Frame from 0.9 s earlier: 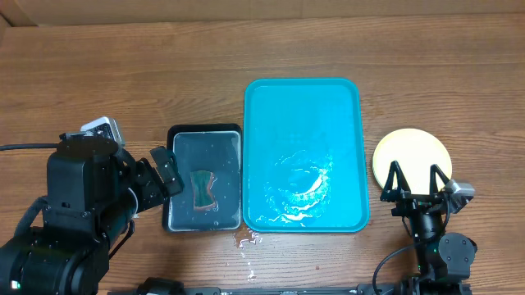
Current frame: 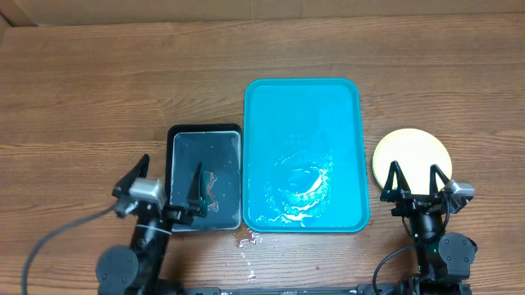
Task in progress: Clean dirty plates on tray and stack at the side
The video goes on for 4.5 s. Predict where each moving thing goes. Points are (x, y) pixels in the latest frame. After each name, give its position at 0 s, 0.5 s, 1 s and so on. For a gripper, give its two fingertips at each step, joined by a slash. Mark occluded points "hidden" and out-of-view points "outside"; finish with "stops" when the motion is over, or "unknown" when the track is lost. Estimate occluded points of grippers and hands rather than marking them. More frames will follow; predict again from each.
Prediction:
robot's left gripper: (149, 156)/(199, 164) (156, 166)/(201, 170) (148, 174)/(191, 174) stops

